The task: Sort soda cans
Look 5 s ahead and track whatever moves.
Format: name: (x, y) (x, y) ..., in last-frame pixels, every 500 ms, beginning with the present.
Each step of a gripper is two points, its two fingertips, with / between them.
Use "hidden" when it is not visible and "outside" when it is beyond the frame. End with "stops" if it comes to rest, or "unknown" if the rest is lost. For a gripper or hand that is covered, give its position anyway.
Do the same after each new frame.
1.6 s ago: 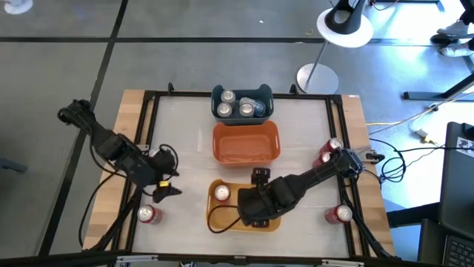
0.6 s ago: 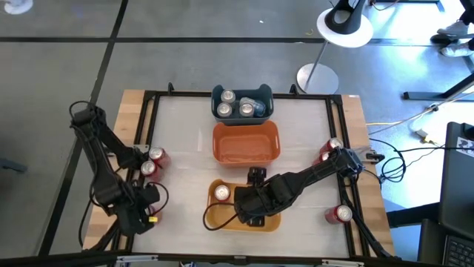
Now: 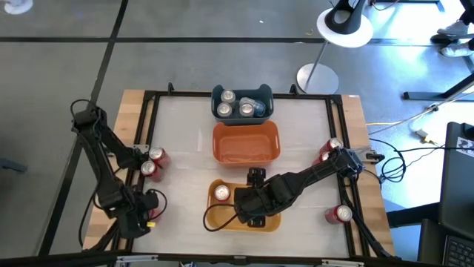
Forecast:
red soda can: (150, 214) (176, 206) (201, 198) (215, 211) (217, 211) (218, 211) (218, 211) hidden hidden hidden hidden
robot's left gripper: (143, 207)/(148, 223) (153, 204)/(157, 218) (196, 187)/(195, 206) (214, 200)/(210, 218) (217, 200)/(214, 217) (216, 201)/(212, 217) (216, 201)/(212, 217) (213, 200)/(214, 215) (212, 199)/(212, 215) (211, 197)/(212, 216) (207, 194)/(207, 213)
robot's right gripper: (247, 208)/(248, 186) (261, 214)/(261, 192) (266, 224)/(269, 202) (271, 226)/(277, 203) (271, 225)/(276, 202) (268, 221)/(274, 198) (263, 220)/(270, 197) stops

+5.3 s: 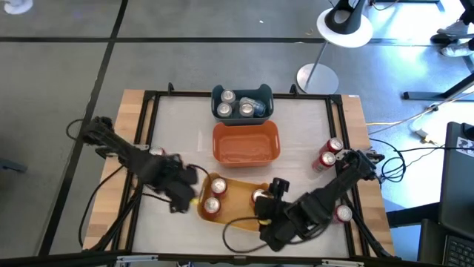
red soda can: (159, 157) (159, 157) hidden hidden (159, 157) hidden hidden (220, 180) (240, 212) (239, 211) hidden
robot's left gripper: (185, 175)/(188, 195) (153, 159)/(163, 173) (149, 143)/(163, 153) (152, 147)/(165, 157) (153, 149)/(164, 161) (157, 151)/(164, 162) (179, 146)/(186, 158) (211, 171)/(212, 186) (233, 201)/(234, 219) (236, 200)/(236, 216) (233, 198)/(231, 216)
robot's right gripper: (257, 217)/(263, 195) (255, 208)/(261, 188) (252, 207)/(257, 187) (252, 207)/(257, 187) (252, 206)/(257, 185) (256, 204)/(261, 183) (269, 205)/(275, 185) (276, 215)/(284, 195) (285, 229)/(295, 208) (281, 225)/(291, 204) (278, 226)/(288, 205)

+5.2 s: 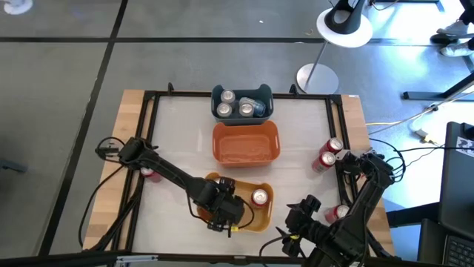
robot's left gripper: (231, 196)/(227, 214) (236, 199)/(231, 217) (235, 199)/(231, 217) (237, 201)/(234, 219) (237, 202)/(234, 220) (227, 178)/(225, 198) (203, 160)/(205, 178) (203, 151)/(206, 168) (209, 141)/(213, 159) (210, 137)/(215, 154) (211, 138)/(215, 155)
robot's right gripper: (277, 227)/(287, 206) (276, 228)/(286, 207) (274, 225)/(284, 204) (274, 224)/(283, 203) (274, 224)/(283, 203) (272, 208)/(280, 188) (271, 160)/(279, 140) (305, 151)/(317, 137) (316, 163)/(331, 153) (318, 161)/(334, 152) (315, 165)/(331, 157)

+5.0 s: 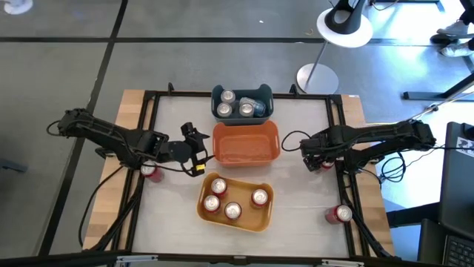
red soda can: (323, 162) (320, 164) (318, 165) (315, 162) (293, 142) (280, 139) (267, 136) (258, 135) stops
robot's right gripper: (315, 165)/(331, 157) (310, 170)/(324, 161) (309, 170)/(323, 162) (307, 167)/(317, 160) (292, 145)/(302, 137) (260, 134)/(268, 123) (260, 137)/(266, 125) (257, 141)/(262, 129) (254, 146)/(261, 131) (262, 145)/(267, 131) (294, 138)/(302, 125)

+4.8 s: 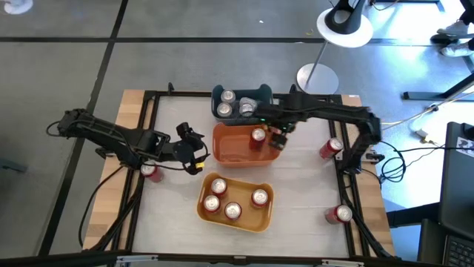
red soda can: (330, 148) (330, 148) (330, 148) (330, 148) (330, 148) (327, 150) (324, 153) (318, 149) (297, 139) (269, 137) (261, 146)
robot's right gripper: (277, 138)/(284, 124) (314, 140)/(324, 129) (319, 145)/(330, 133) (326, 151)/(339, 137) (331, 154)/(344, 141) (324, 154)/(337, 141) (318, 161)/(327, 147) (318, 158)/(324, 148) (301, 136)/(309, 126) (269, 144)/(273, 130) (267, 150)/(270, 136)

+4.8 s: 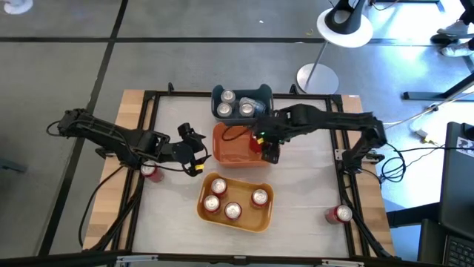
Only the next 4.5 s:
robot's left gripper: (206, 138)/(211, 154) (206, 138)/(211, 154) (206, 138)/(211, 154) (206, 138)/(211, 154) (206, 138)/(211, 154) (206, 138)/(211, 154) (206, 138)/(211, 154) (206, 138)/(212, 154) (203, 139)/(208, 156) (157, 152)/(163, 167)
robot's right gripper: (264, 147)/(268, 133) (265, 154)/(268, 140) (263, 157)/(266, 145) (260, 157)/(264, 145) (264, 159)/(267, 147) (261, 162)/(266, 146) (264, 162)/(268, 146) (263, 156)/(269, 139) (268, 146)/(275, 129) (271, 147)/(280, 130)

